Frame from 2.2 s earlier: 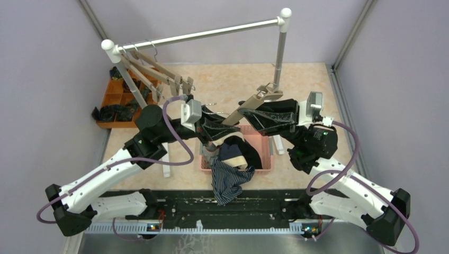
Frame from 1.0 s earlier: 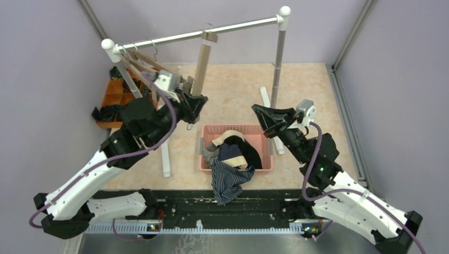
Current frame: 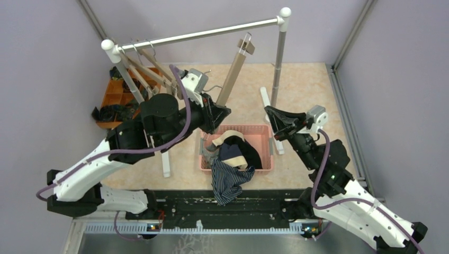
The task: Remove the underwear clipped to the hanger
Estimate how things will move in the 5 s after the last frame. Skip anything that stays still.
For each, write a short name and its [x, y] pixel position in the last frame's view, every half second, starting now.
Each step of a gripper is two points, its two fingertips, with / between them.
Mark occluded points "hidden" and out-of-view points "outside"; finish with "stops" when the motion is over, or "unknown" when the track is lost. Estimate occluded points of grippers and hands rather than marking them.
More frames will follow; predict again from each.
wooden clip hanger: [232, 79] [236, 92] [235, 83] [234, 72] [230, 57] [224, 41] [223, 37] [221, 43] [218, 52] [212, 50] [228, 117]
robot's left gripper: [228, 109]/[230, 110] [232, 115]/[234, 115] [217, 109]/[219, 110] [230, 88]/[232, 89] [230, 72]/[232, 72] [225, 58]/[227, 59] [224, 56]/[227, 57] [225, 60]/[232, 61] [222, 66]/[235, 69] [211, 62]/[227, 66] [213, 74]/[229, 79]
robot's right gripper: [266, 106]/[267, 105] [274, 107]/[275, 107] [278, 110]/[278, 110] [286, 112]/[286, 112] [289, 113]/[289, 113] [289, 114]/[289, 114] [287, 116]/[287, 115] [286, 116]/[286, 116] [283, 117]/[284, 117] stops

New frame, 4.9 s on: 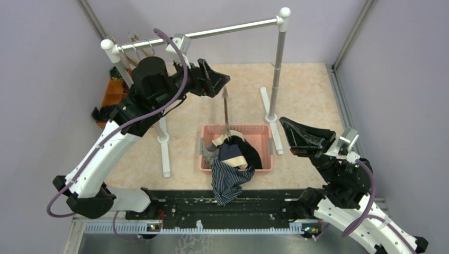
wooden clip hanger: [227, 115] [236, 126] [236, 122] [236, 114] [236, 111] stops
robot's left gripper: [212, 72]/[229, 77] [233, 97]/[241, 101] [218, 133]/[231, 137] [229, 131]/[242, 134] [228, 126]/[242, 128] [231, 120]/[245, 119] [228, 123]/[242, 122] [230, 127]/[243, 125] stops
robot's right gripper: [281, 117]/[282, 116] [280, 116]/[281, 116] [276, 116]/[277, 115] [273, 116]/[274, 116] [257, 110]/[257, 110] [264, 108]/[265, 108] [262, 109]/[263, 108] [260, 109]/[260, 109] stops

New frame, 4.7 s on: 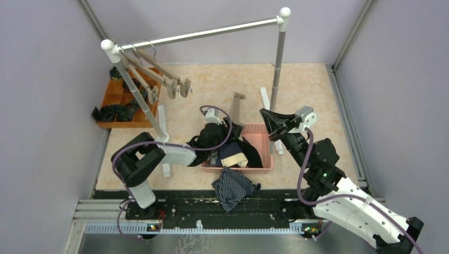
wooden clip hanger: [236, 110] [239, 110] [243, 110] [243, 110] [244, 110] [246, 110] [248, 110] [248, 110] [257, 107] [263, 106] [249, 97]
robot's left gripper: [233, 128]/[242, 126] [234, 125]/[242, 123] [238, 123]/[239, 123] [233, 125]/[241, 123] [241, 122]/[249, 119] [244, 122]/[251, 120] [245, 122]/[251, 120] [250, 120]/[254, 120] [252, 122]/[253, 122] [252, 122]/[252, 122] [241, 114]/[241, 114]

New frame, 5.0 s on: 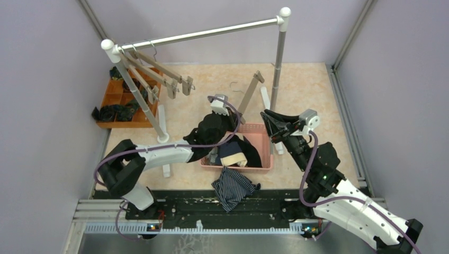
wooden clip hanger: [248, 97] [246, 103] [242, 102] [233, 83] [224, 67] [211, 49] [216, 46] [223, 50] [220, 51] [216, 54] [212, 57]
robot's left gripper: [240, 114]/[240, 114] [231, 128]/[231, 128] [240, 121]/[240, 121] [249, 105]/[249, 105] [233, 94]/[233, 94] [218, 69]/[218, 69] [223, 68]/[223, 68] [215, 79]/[237, 87] [209, 96]/[232, 104] [206, 135]/[225, 143] [198, 157]/[216, 163]
robot's right gripper: [262, 111]/[265, 109] [267, 111]/[271, 109] [275, 116]/[278, 114] [287, 118]/[290, 116] [281, 117]/[284, 115] [277, 119]/[281, 117] [276, 120]/[279, 118] [272, 120]/[273, 118] [268, 118]/[270, 116] [289, 114]/[297, 114] [288, 125]/[299, 127]

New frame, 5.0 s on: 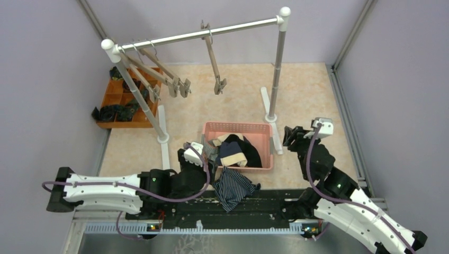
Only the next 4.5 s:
navy striped underwear: [233, 187] [233, 187] [234, 187] [241, 187] [240, 159] [243, 143] [247, 136] [249, 140] [251, 144] [253, 147]
robot's left gripper: [198, 158]/[217, 165] [207, 182]/[223, 192] [216, 184]/[231, 194] [233, 187]/[233, 187] [235, 161]/[235, 161] [230, 134]/[230, 134] [247, 139]/[247, 139] [242, 144]/[256, 155] [231, 128]/[248, 141] [197, 137]/[215, 147]
robot's right gripper: [287, 126]/[298, 127] [289, 128]/[299, 129] [284, 128]/[293, 128] [284, 127]/[292, 127] [284, 127]/[292, 127] [283, 126]/[291, 126] [283, 126]/[291, 126] [282, 127]/[290, 126] [284, 126]/[294, 126] [298, 123]/[308, 125]

